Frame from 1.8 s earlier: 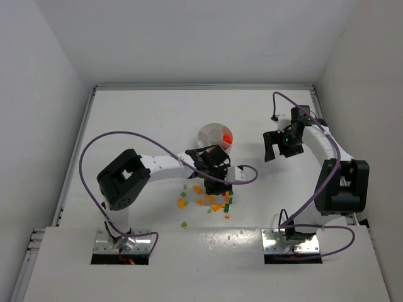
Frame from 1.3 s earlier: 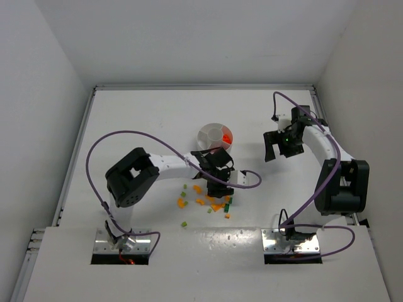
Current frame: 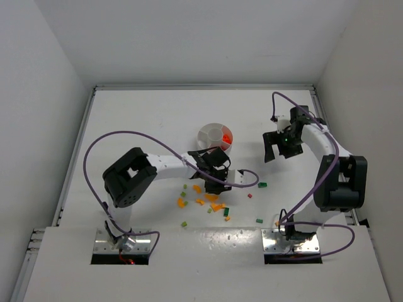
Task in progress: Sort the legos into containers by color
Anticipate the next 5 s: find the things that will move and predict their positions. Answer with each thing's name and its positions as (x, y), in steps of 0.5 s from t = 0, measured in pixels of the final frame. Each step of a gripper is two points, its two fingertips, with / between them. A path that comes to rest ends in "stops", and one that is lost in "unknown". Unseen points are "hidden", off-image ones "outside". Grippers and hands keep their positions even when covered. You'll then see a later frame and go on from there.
robot's left gripper: (219, 188)/(219, 194) (232, 182)/(232, 190) (244, 193)/(243, 200) (253, 195)/(251, 201) (255, 193)/(253, 200) (255, 196)/(254, 199) (238, 184)/(237, 187) (221, 153)/(221, 156) (217, 144)/(218, 147) (218, 141)/(220, 148) (214, 163)/(215, 169)
robot's right gripper: (266, 161)/(285, 157) (266, 159)/(285, 155) (272, 154)/(292, 153) (273, 152)/(292, 152) (273, 152)/(292, 152) (273, 152)/(292, 152) (272, 150)/(291, 151) stops

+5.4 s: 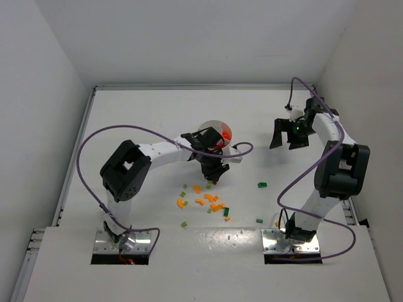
robot's left gripper: (217, 175)/(218, 181) (217, 178)/(218, 184) (217, 179)/(217, 185) (218, 178)/(218, 184) (216, 177)/(217, 183) (214, 179)/(214, 180) (230, 156)/(230, 157) (231, 146)/(231, 148) (225, 141)/(225, 143) (223, 137)/(226, 144) (194, 107)/(209, 122)

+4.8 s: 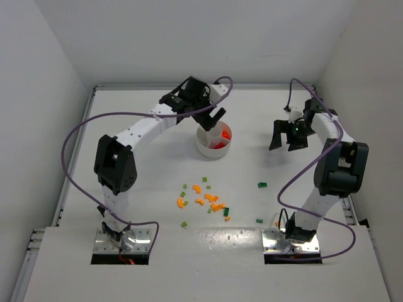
robot's left gripper: (202, 110)/(215, 125) (191, 111)/(206, 125) (192, 117)/(205, 131) (196, 121)/(209, 135) (195, 125)/(207, 139) (188, 111)/(204, 124) (175, 104)/(193, 115) (162, 108)/(179, 117) (163, 113)/(180, 121) (160, 114)/(177, 121) (159, 113)/(176, 120)
robot's right gripper: (270, 149)/(288, 150) (270, 149)/(287, 150) (270, 149)/(288, 150) (270, 148)/(287, 149) (270, 148)/(287, 149) (280, 142)/(299, 135) (278, 164)/(285, 152) (265, 190)/(266, 176) (260, 187)/(261, 175) (261, 184)/(261, 181) (230, 136)/(231, 133)

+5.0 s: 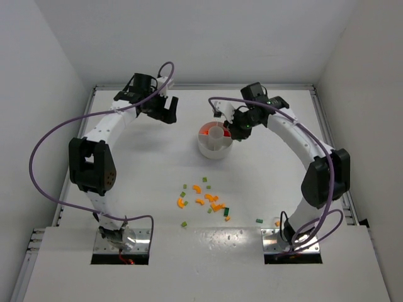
robot's left gripper: (159, 113)/(176, 120) (158, 112)/(175, 119) (158, 112)/(174, 119) (158, 112)/(175, 119) (170, 121)/(183, 132) (212, 155)/(214, 169) (247, 186)/(248, 197) (261, 208)/(259, 219) (261, 213)/(259, 221) (261, 214)/(260, 222) (262, 216)/(260, 224)
robot's right gripper: (232, 137)/(233, 135) (220, 140)/(220, 137) (219, 142)/(220, 138) (226, 148)/(227, 142) (261, 190)/(260, 186) (270, 169)/(273, 168) (280, 146)/(285, 146) (277, 142)/(282, 143) (277, 145)/(281, 146) (277, 147)/(281, 148) (276, 150)/(280, 151)

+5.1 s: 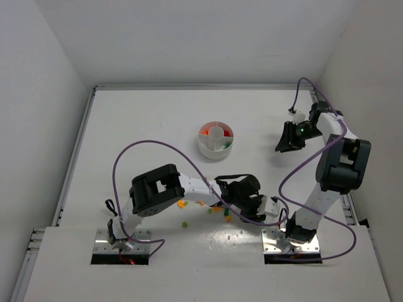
robot's left gripper: (262, 216)/(260, 225) (261, 212)/(259, 224) (266, 217)/(264, 226) (271, 216)/(270, 226) (264, 216)/(263, 224) (263, 218)/(263, 218) (240, 167)/(240, 167) (226, 135)/(226, 135) (221, 142)/(222, 144) (220, 145)/(221, 149) (223, 194)/(218, 202)
robot's right gripper: (276, 150)/(280, 151) (275, 151)/(279, 152) (275, 152)/(279, 154) (276, 151)/(280, 152) (277, 152)/(281, 153) (277, 151)/(282, 153) (277, 143)/(281, 144) (276, 138)/(280, 140) (276, 138)/(280, 140) (276, 138)/(280, 140) (275, 142)/(278, 143)

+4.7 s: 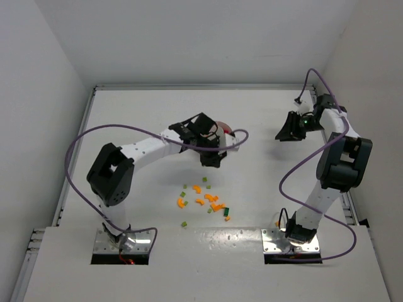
dark green lego brick: (226, 212) (226, 212) hidden hidden hidden hidden hidden hidden (229, 143) (227, 139) hidden
robot's left gripper: (220, 163)/(220, 167) (227, 196)/(219, 206) (228, 208)/(216, 215) (230, 211)/(217, 217) (227, 214)/(217, 218) (227, 210)/(215, 216) (224, 210)/(217, 214) (233, 186)/(227, 191) (230, 139)/(231, 145) (227, 135)/(229, 142) (224, 134)/(226, 144)
robot's right gripper: (276, 138)/(280, 140) (274, 142)/(278, 144) (276, 144)/(280, 145) (275, 144)/(285, 146) stops

